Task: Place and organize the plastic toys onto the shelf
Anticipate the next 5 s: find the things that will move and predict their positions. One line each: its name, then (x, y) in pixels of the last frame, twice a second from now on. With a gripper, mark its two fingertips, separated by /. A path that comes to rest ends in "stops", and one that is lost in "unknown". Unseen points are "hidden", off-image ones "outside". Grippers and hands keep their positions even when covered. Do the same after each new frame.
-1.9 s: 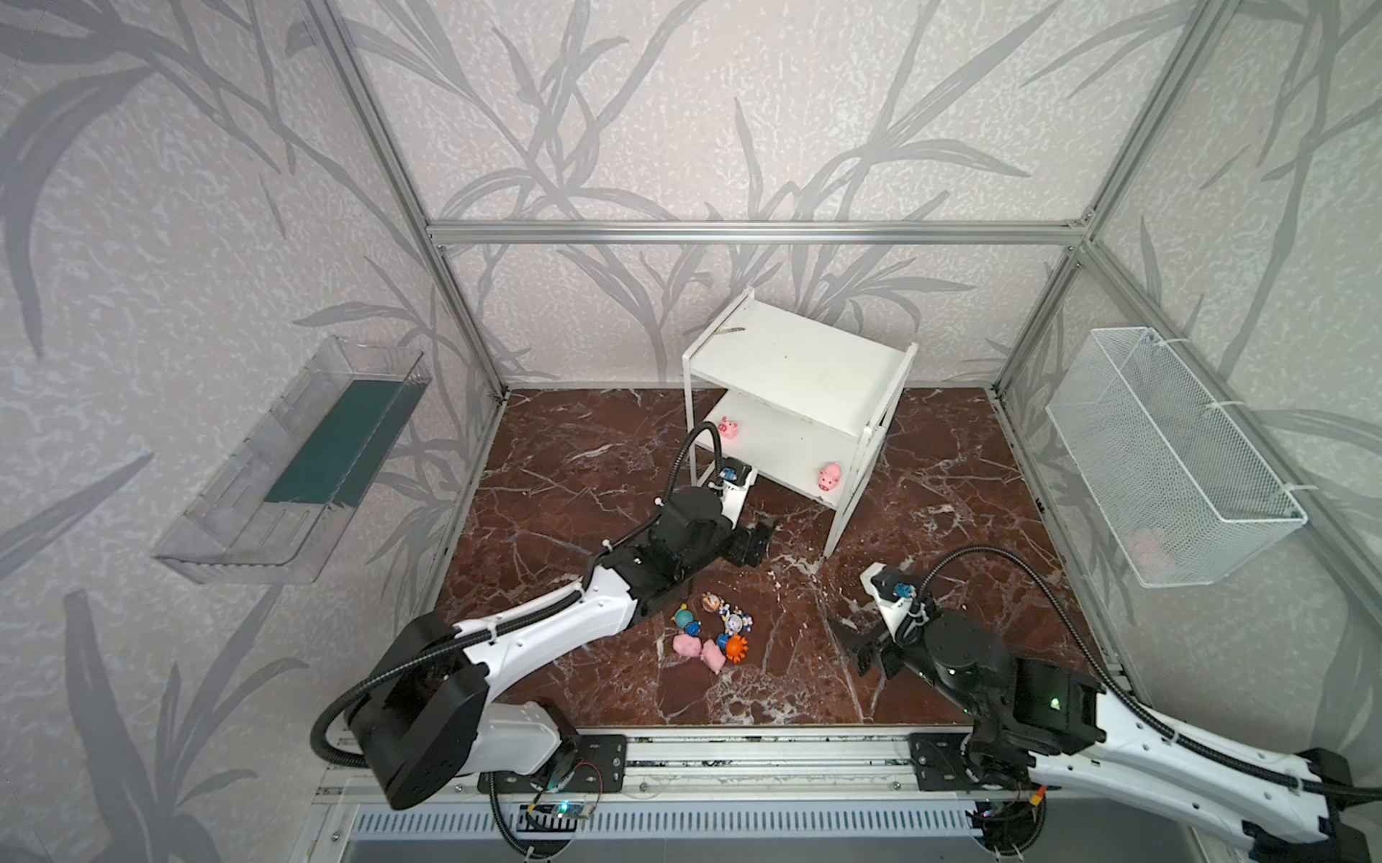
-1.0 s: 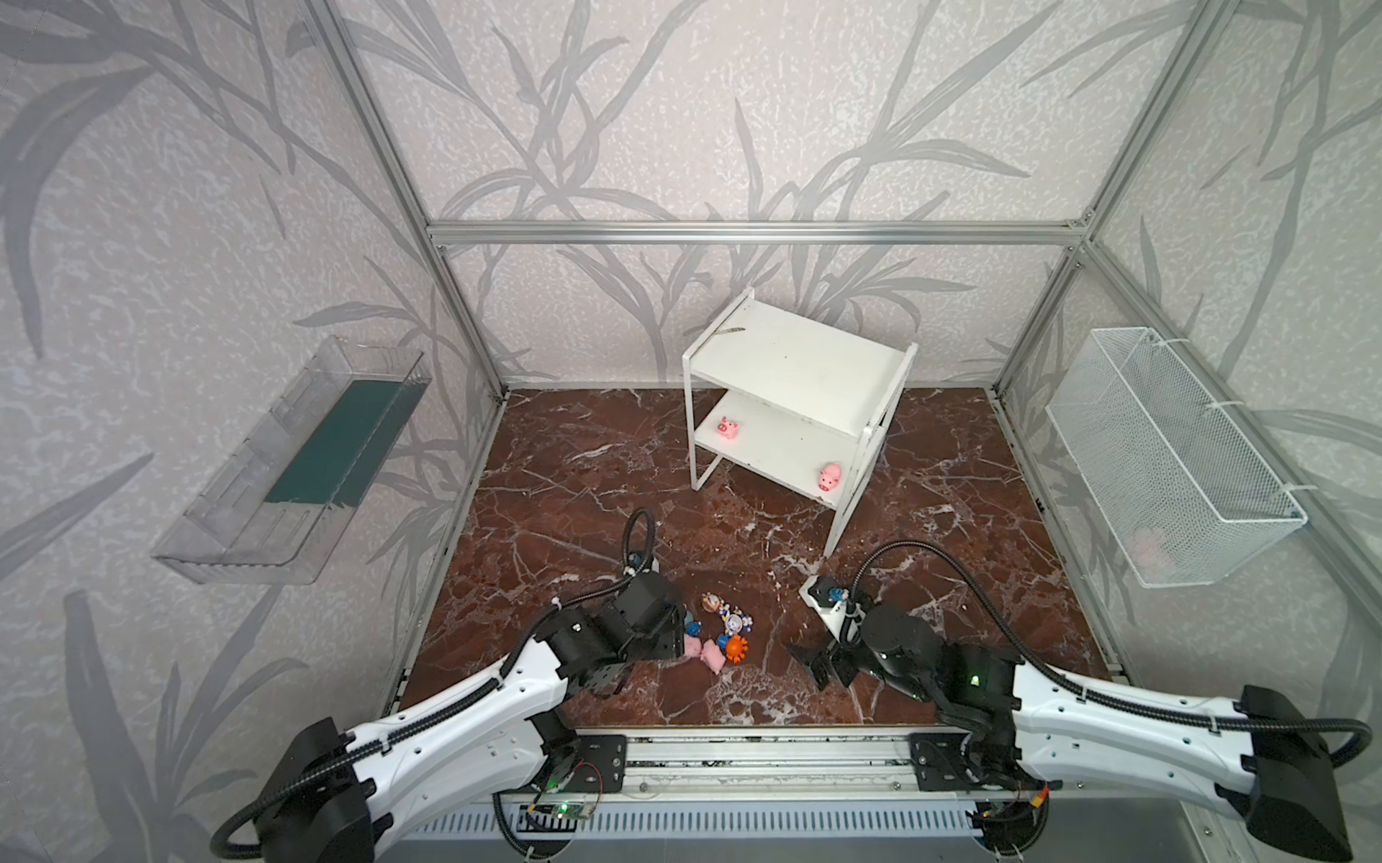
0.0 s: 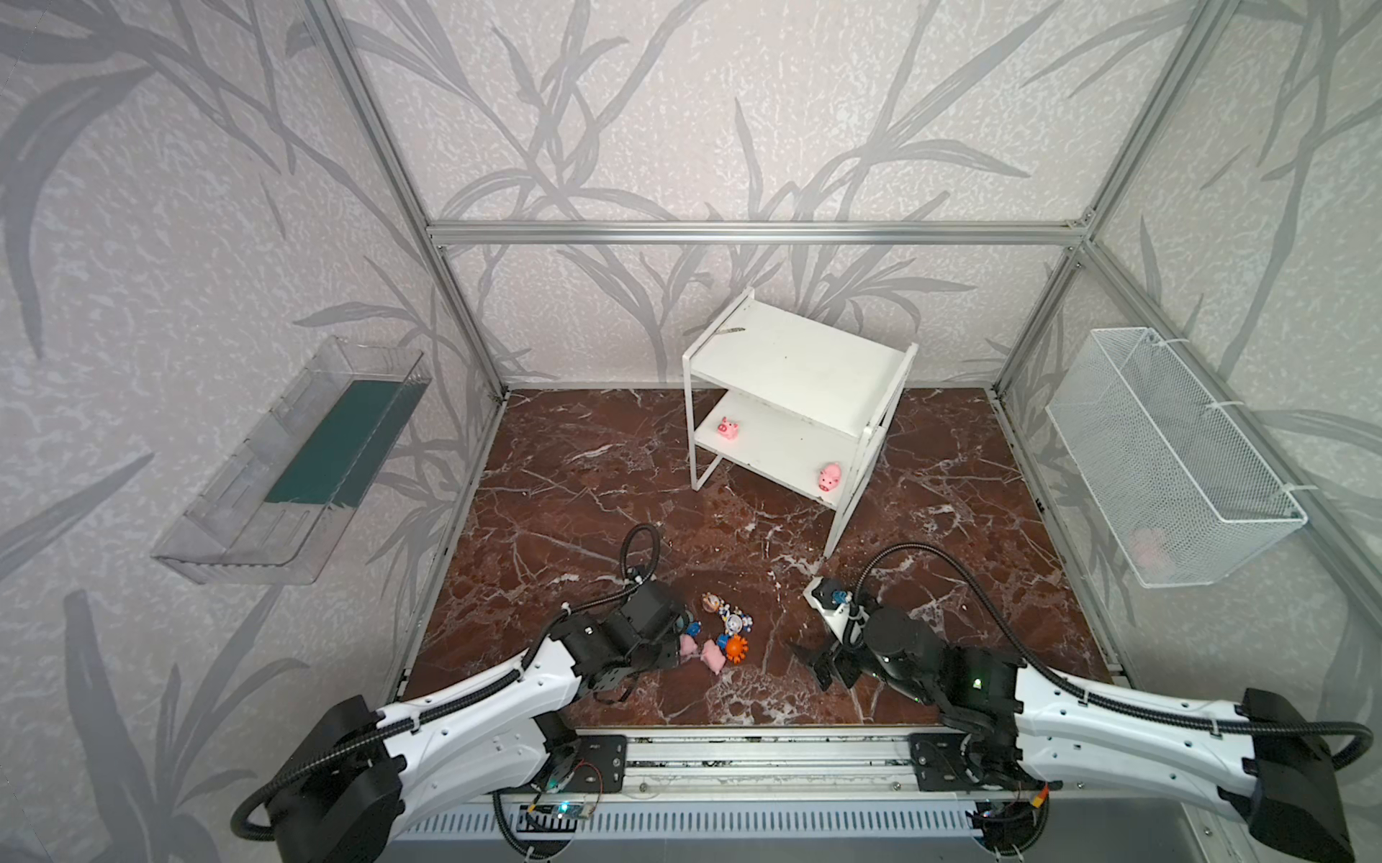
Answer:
pink pig toy: (685, 647) (669, 671) (672, 671) (669, 671) (666, 671) hidden hidden hidden hidden hidden hidden
left gripper: (672, 639)/(685, 656) (654, 658)/(663, 677) (661, 658)/(672, 677) (657, 658)/(666, 680) (649, 660)/(658, 682) (664, 658)/(675, 679) (683, 656)/(695, 676) (687, 651)/(702, 668) stops

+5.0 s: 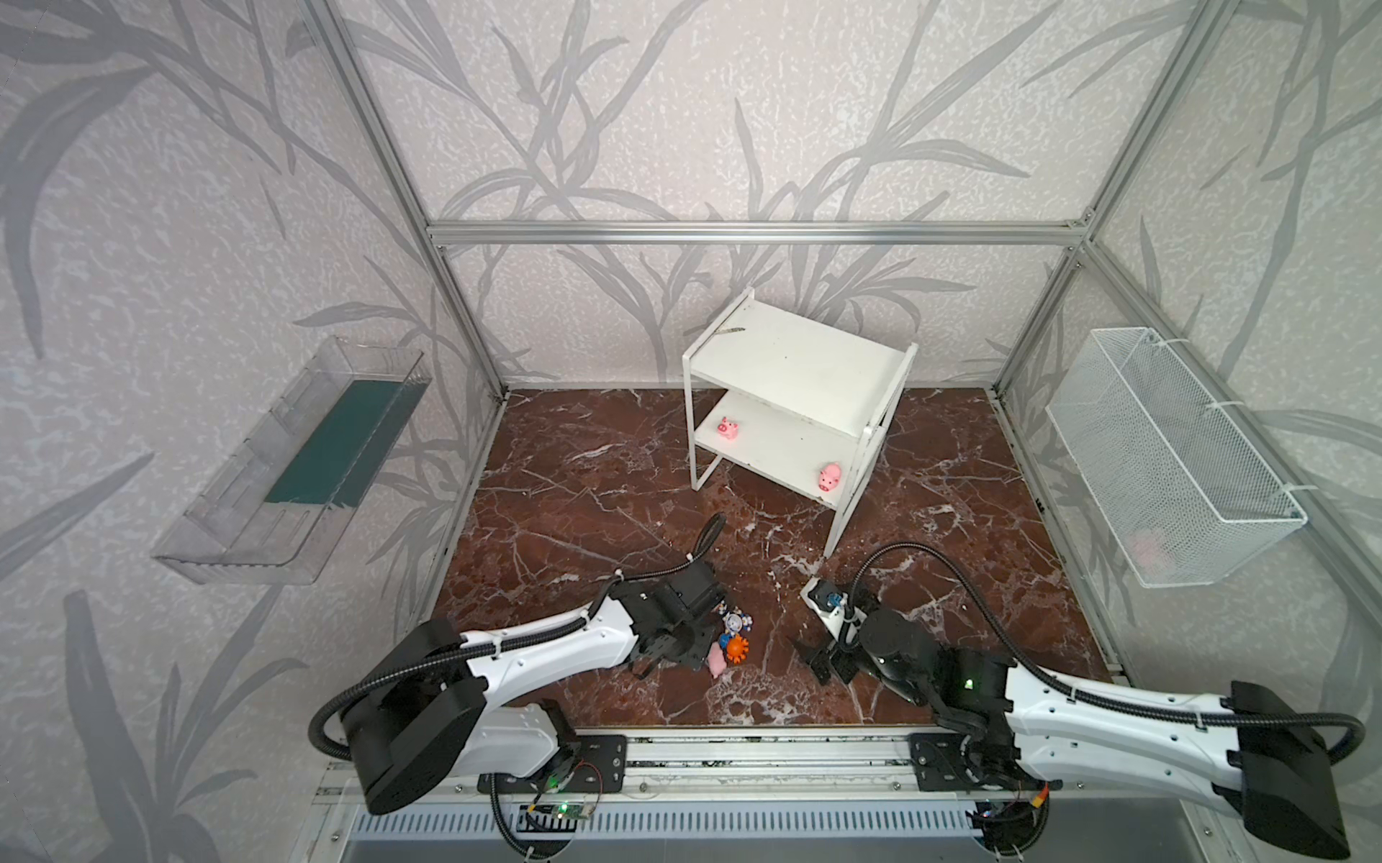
pink pig toy: hidden hidden (728, 539) (784, 477) (803, 468) stops
left gripper: (687, 649)/(702, 665) (672, 621)/(689, 630) (715, 535)/(730, 552) (771, 468)/(784, 488) (791, 460)/(801, 479) (797, 457)/(805, 477) (798, 456)/(809, 475) (799, 455)/(810, 475) stops
right gripper: (790, 643)/(812, 639) (790, 643)/(812, 639) (827, 617)/(849, 613) (849, 608)/(868, 606) stops

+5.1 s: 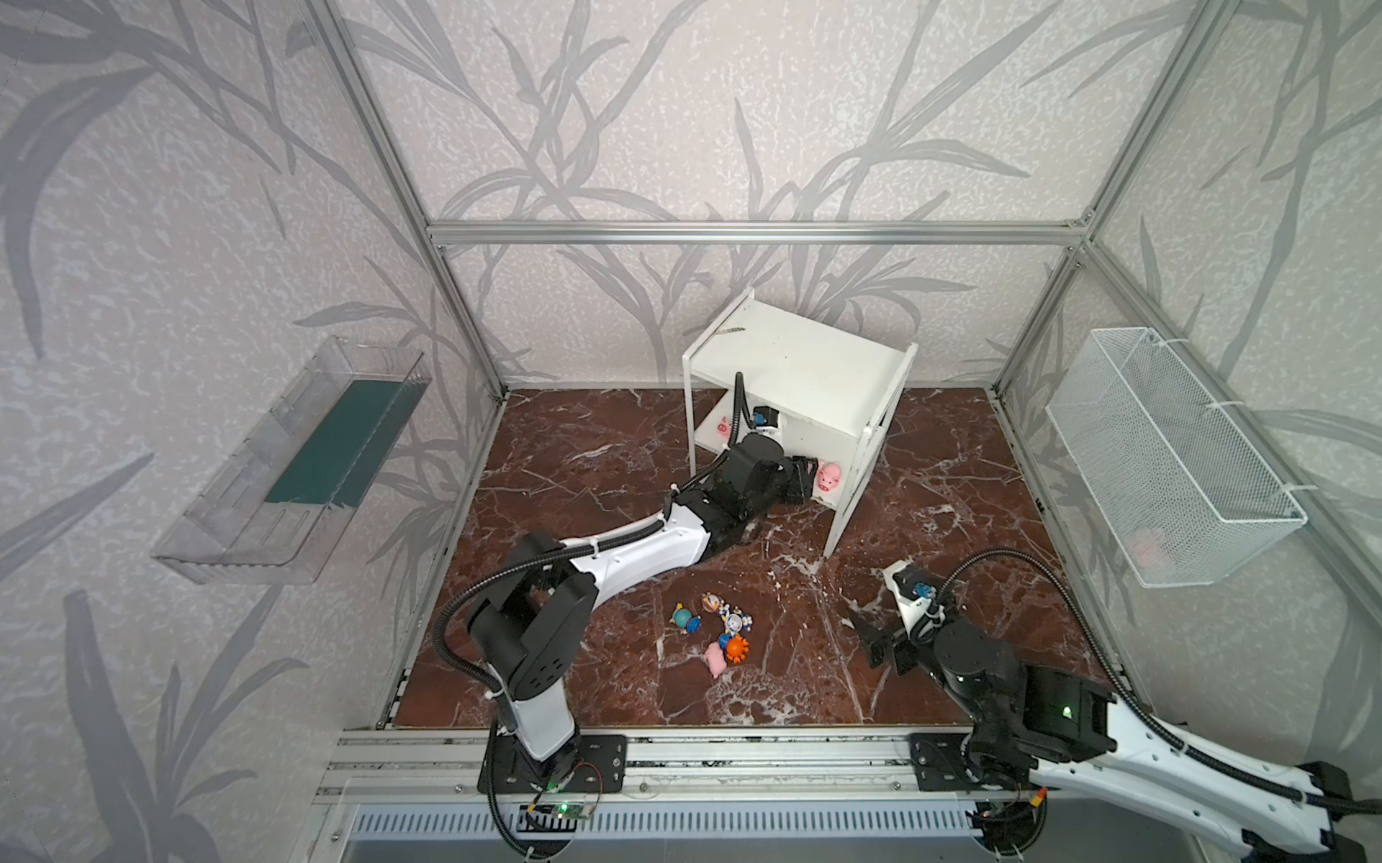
left gripper: (797, 453)/(818, 468) (798, 460)/(821, 472) (799, 464)/(823, 475) (778, 482)/(802, 490) (742, 527)/(764, 536) (723, 577)/(743, 592) (705, 627)/(721, 648) (696, 647)/(710, 671) (697, 645)/(710, 669) stops
right gripper: (846, 613)/(868, 608) (846, 613)/(868, 608) (846, 613)/(868, 608) (837, 620)/(859, 615) (812, 636)/(833, 629) (786, 647)/(803, 639) (760, 658)/(774, 648) (758, 662)/(771, 652) (768, 663)/(781, 652) (774, 664)/(787, 653) (781, 665)/(794, 654)

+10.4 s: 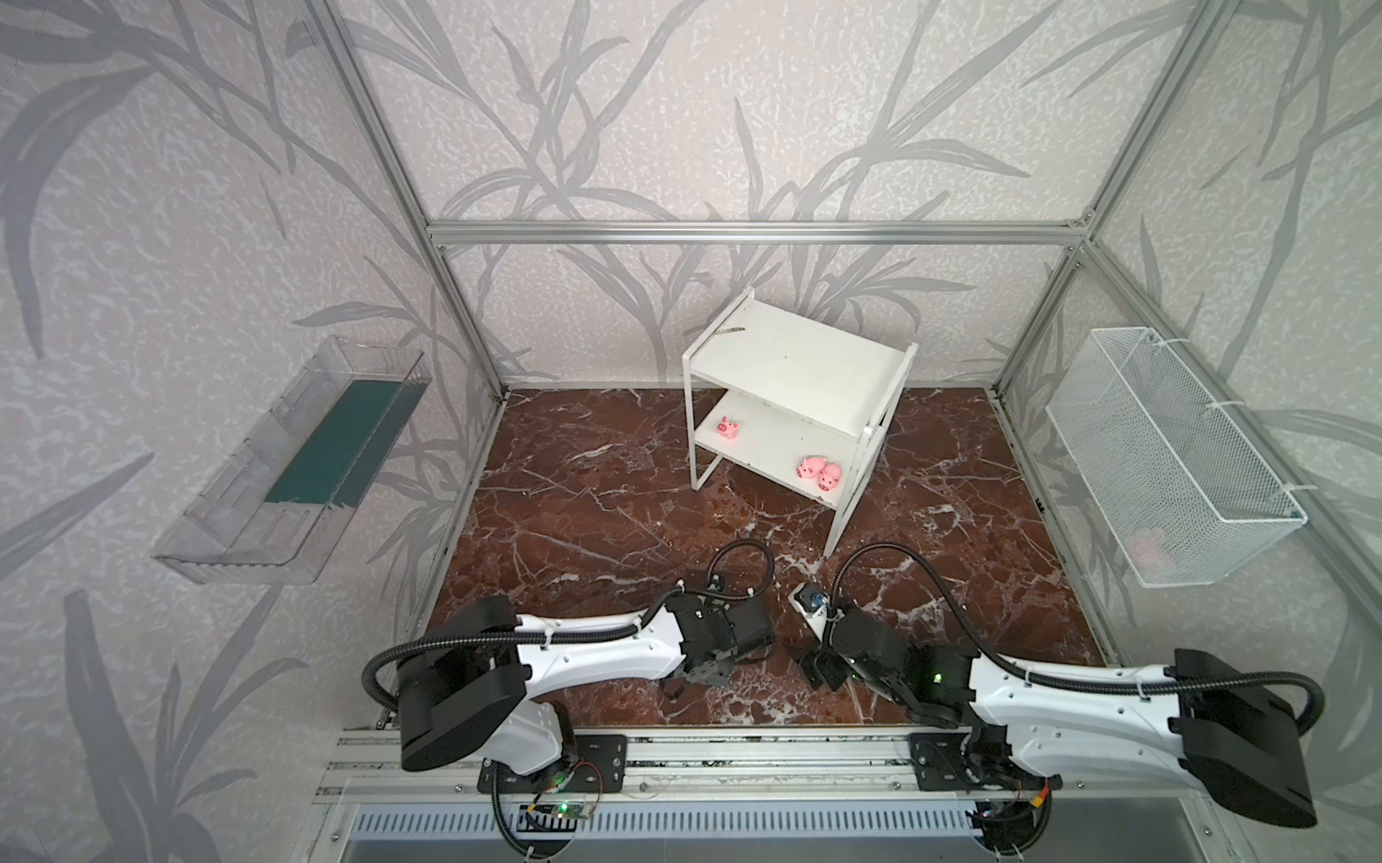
left gripper: (704, 647)/(723, 665) (699, 647)/(718, 665) (700, 649)/(718, 666) (703, 648)/(720, 666) (704, 647)/(720, 665) (704, 647)/(719, 665) (701, 649)/(716, 666) (701, 637)/(716, 654) (703, 620)/(718, 637) (716, 580)/(732, 596) (753, 493)/(770, 509)
right gripper: (792, 656)/(810, 647) (792, 656)/(810, 647) (792, 656)/(810, 647) (790, 655)/(809, 647) (781, 667)/(802, 659) (776, 673)/(797, 665) (775, 673)/(797, 665) (777, 671)/(799, 663) (780, 668)/(802, 660) (791, 659)/(813, 650) (819, 634)/(841, 627)

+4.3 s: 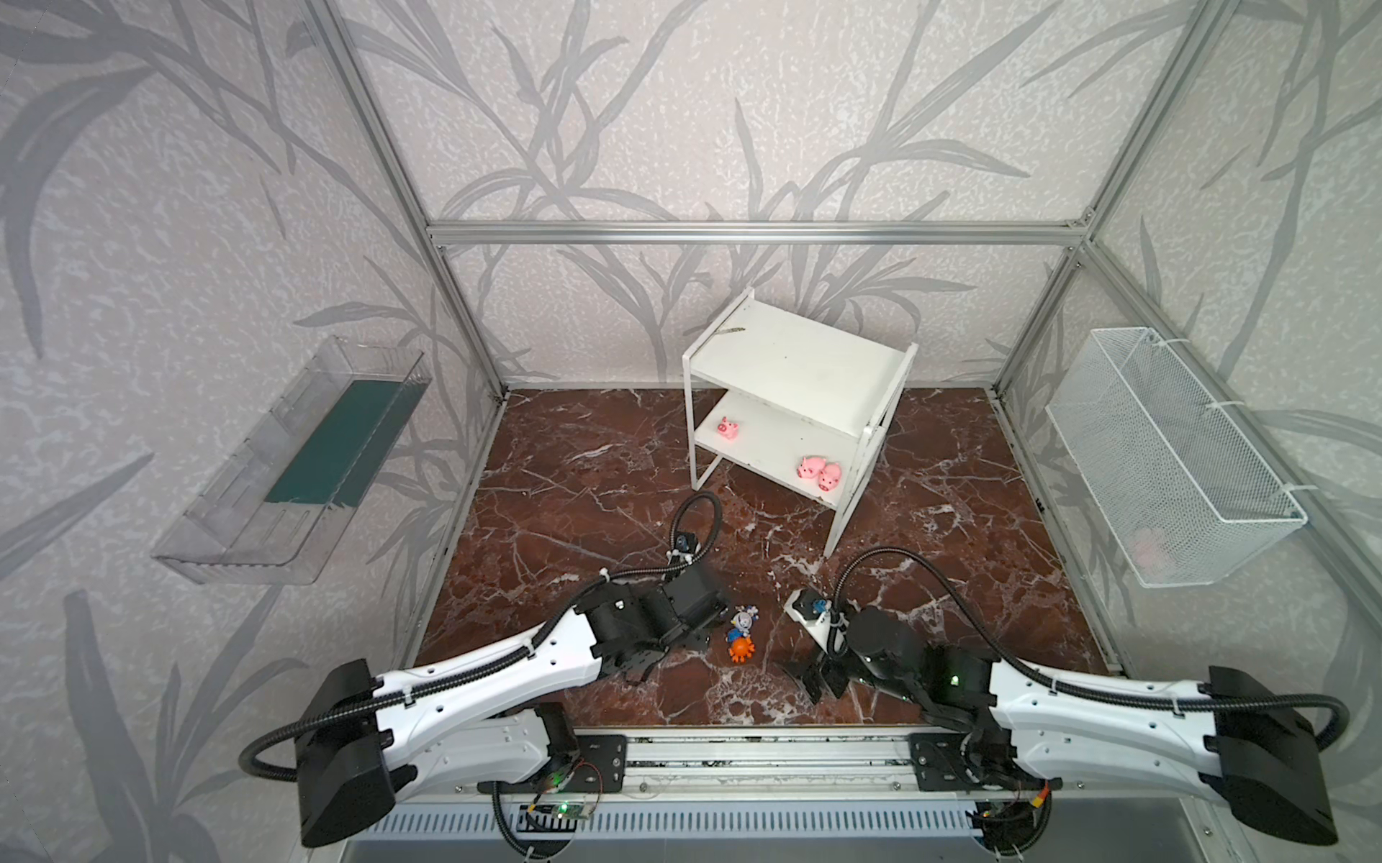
left gripper: (704, 608)/(719, 626) (740, 522)/(757, 538) (764, 467)/(782, 483) (770, 461)/(787, 476) (776, 456)/(793, 474) (778, 454)/(795, 472) (780, 453)/(797, 470) (776, 454)/(797, 471) (763, 459)/(785, 473) (732, 462)/(753, 473) (699, 455)/(718, 465)
right gripper: (782, 667)/(803, 658) (810, 642)/(832, 635) (830, 628)/(851, 621) stops

